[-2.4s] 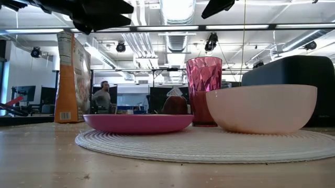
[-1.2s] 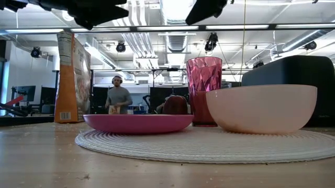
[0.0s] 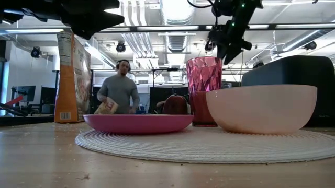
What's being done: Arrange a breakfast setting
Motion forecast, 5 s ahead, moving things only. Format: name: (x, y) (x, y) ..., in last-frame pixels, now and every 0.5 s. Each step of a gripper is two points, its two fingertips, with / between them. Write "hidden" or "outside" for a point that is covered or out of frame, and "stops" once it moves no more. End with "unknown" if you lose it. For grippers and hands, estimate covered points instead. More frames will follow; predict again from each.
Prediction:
black spoon: hidden hidden hidden hidden hidden (216, 69) (211, 51) (200, 32) (191, 23) (181, 16) (169, 8)
robot's left gripper: (123, 19)/(118, 6) (124, 18)/(119, 4) (125, 19)/(121, 7) (126, 23)/(124, 12) (126, 23)/(123, 12) (126, 22)/(123, 10) (128, 9)/outside outside outside outside outside
robot's right gripper: (220, 59)/(226, 60) (214, 57)/(221, 59) (215, 71)/(221, 71) (214, 72)/(217, 72) (218, 73)/(218, 73) (219, 62)/(219, 62) (214, 32)/(214, 32) outside outside outside outside

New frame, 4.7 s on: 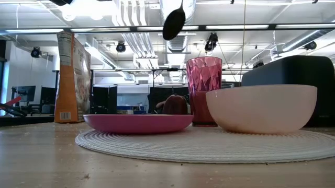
black spoon: (177, 14) (169, 10) (170, 17) (172, 31) (175, 17) hidden hidden hidden hidden hidden (222, 28)
robot's left gripper: outside outside outside (182, 29)/(182, 29) (188, 14)/(188, 14) outside outside outside outside outside outside
robot's right gripper: outside outside outside outside outside outside outside outside outside outside (236, 19)/(236, 19)

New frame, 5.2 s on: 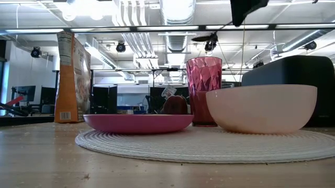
black spoon: (222, 28) (261, 48) (296, 70) hidden (315, 115) (313, 120) (311, 126) stops
robot's right gripper: (239, 23)/(239, 23) (275, 40)/(275, 40) (309, 68)/(309, 68) (323, 89)/(324, 90) (323, 106)/(325, 106) (322, 111)/(330, 113) (309, 80)/(311, 84) (315, 71)/(316, 74) (281, 53)/(278, 56) (282, 66)/(279, 69) (281, 64)/(278, 67)

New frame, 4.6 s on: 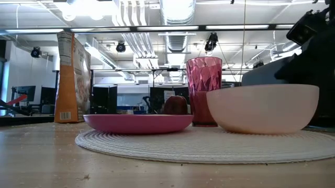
robot's left gripper: outside outside outside outside outside outside outside (90, 24)/(91, 12) (88, 37)/(88, 27) (85, 45)/(84, 36) (84, 42)/(83, 32)

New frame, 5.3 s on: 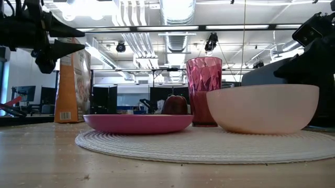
robot's left gripper: (85, 45)/(84, 35) (82, 38)/(81, 27) (81, 36)/(79, 24) (81, 37)/(80, 26) (82, 39)/(81, 28) (83, 40)/(82, 29) (83, 41)/(82, 30) stops

